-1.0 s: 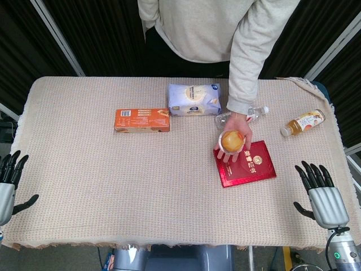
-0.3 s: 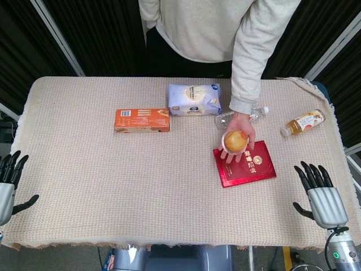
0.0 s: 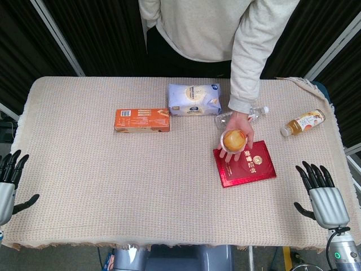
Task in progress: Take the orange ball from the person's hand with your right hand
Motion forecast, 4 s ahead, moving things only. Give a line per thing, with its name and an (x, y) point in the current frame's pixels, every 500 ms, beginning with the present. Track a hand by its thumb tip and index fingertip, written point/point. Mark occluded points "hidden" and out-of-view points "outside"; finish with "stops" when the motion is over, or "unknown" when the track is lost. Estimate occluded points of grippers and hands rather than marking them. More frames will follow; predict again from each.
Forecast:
orange ball-like jelly cup: (234, 141) (231, 141) (230, 141) (230, 142) (230, 144) (231, 148) (228, 160) (253, 181) (259, 187)
right robot hand: (294, 203)/(296, 166) (282, 194)/(283, 159) (252, 167)/(252, 132) (225, 152)/(224, 123) (221, 155)/(220, 131) (220, 152)/(222, 142) (219, 163)/(220, 152) (245, 184)/(247, 174) (252, 198)/(251, 174)

